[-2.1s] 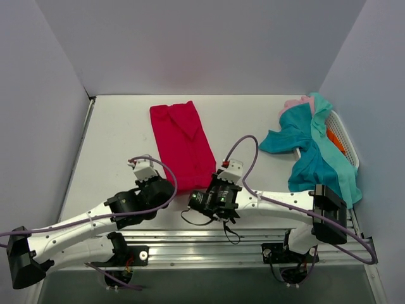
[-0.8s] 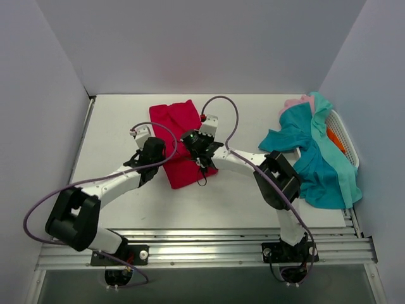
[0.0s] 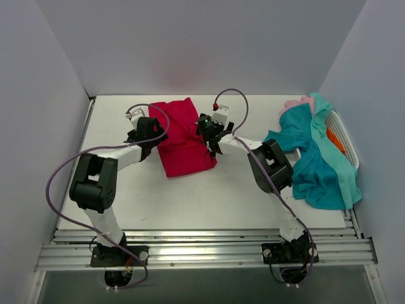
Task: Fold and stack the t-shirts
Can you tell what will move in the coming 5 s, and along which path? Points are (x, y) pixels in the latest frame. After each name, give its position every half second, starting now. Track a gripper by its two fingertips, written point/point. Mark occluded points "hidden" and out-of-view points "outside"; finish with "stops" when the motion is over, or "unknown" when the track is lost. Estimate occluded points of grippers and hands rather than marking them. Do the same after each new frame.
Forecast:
red t-shirt: (182, 138) (182, 138) (182, 138) (182, 138) (182, 138) (182, 138) (182, 138) (180, 135) (179, 131) (177, 127) (178, 127)
robot's left gripper: (147, 142)/(163, 133) (146, 153)/(162, 144) (149, 161)/(166, 152) (148, 165)/(165, 156) (149, 167)/(166, 158) (150, 169)/(167, 160) (150, 168)/(167, 160) (150, 169)/(167, 161) (151, 168)/(168, 160) (152, 167)/(170, 159) (152, 164)/(169, 156)
robot's right gripper: (204, 128)/(222, 134) (214, 135)/(214, 135) (189, 149)/(189, 149) (190, 149)/(190, 149) (195, 145)/(195, 145) (196, 146)/(196, 146) (194, 145)/(194, 145) (194, 150)/(194, 150) (194, 140)/(194, 140) (187, 122)/(187, 122) (176, 103)/(192, 107)

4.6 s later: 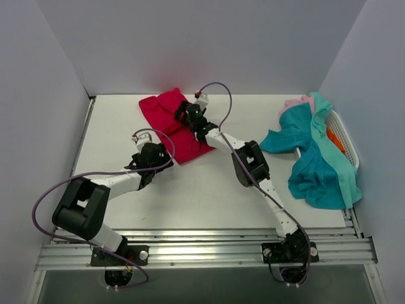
red t-shirt: (177, 126) (179, 127) (181, 128) (180, 131) (170, 145) (162, 154) (162, 154) (162, 154) (166, 157) (171, 161) (173, 151)
robot's left gripper: (152, 166)/(170, 159) (154, 164)/(171, 156) (179, 159)/(191, 148) (191, 161)/(191, 161) (153, 163)/(153, 162) (146, 178)/(146, 178) (147, 181)/(148, 181) (148, 183)/(148, 183) (153, 183)/(153, 183) (151, 182)/(151, 182) (157, 160)/(157, 160)
robot's right gripper: (174, 112)/(186, 116) (186, 100)/(204, 104) (219, 137)/(237, 142) (229, 135)/(247, 142) (196, 174)/(213, 176) (174, 181)/(188, 183) (175, 191)/(183, 191) (179, 194)/(179, 194) (183, 193)/(183, 193) (185, 190)/(185, 190) (193, 161)/(193, 161)

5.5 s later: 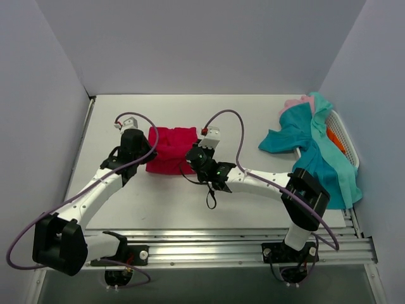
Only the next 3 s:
red t-shirt: (172, 151) (173, 149) (173, 148) (173, 148) (173, 148) (176, 140) (143, 125)
robot's left gripper: (155, 151)/(155, 151) (147, 129)/(159, 122) (136, 114)/(150, 104) (130, 142)/(146, 132) (144, 159)/(159, 149) (166, 143)/(166, 143) (127, 118)/(127, 118)
robot's right gripper: (195, 150)/(195, 150) (182, 120)/(196, 123) (204, 108)/(224, 115) (218, 137)/(238, 145) (236, 135)/(255, 145) (247, 137)/(267, 149) (247, 139)/(266, 150)

